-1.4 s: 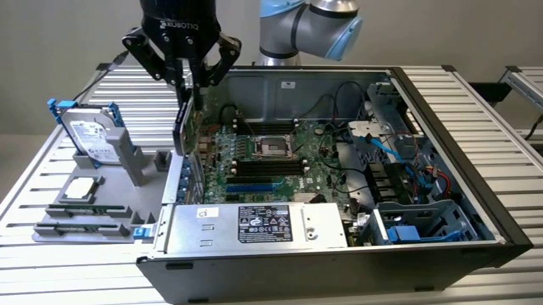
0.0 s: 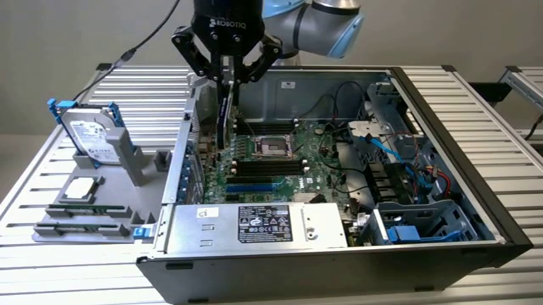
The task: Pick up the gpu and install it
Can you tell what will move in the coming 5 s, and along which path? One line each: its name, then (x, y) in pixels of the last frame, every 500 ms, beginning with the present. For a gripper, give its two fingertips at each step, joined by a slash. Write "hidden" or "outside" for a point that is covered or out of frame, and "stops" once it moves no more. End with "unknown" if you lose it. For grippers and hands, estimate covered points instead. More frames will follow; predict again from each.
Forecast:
black graphics card: (226, 110) (233, 108) (238, 107) (239, 108) (241, 110) (242, 112) (246, 113) (251, 113) (254, 113) stops
gripper: (234, 101)/(223, 100) (241, 101)/(230, 100) (245, 102)/(234, 101) (245, 103)/(235, 103) (246, 106)/(235, 106) (246, 108)/(236, 108) (250, 109)/(239, 108) (256, 108)/(245, 108) (258, 107)/(248, 107) stops

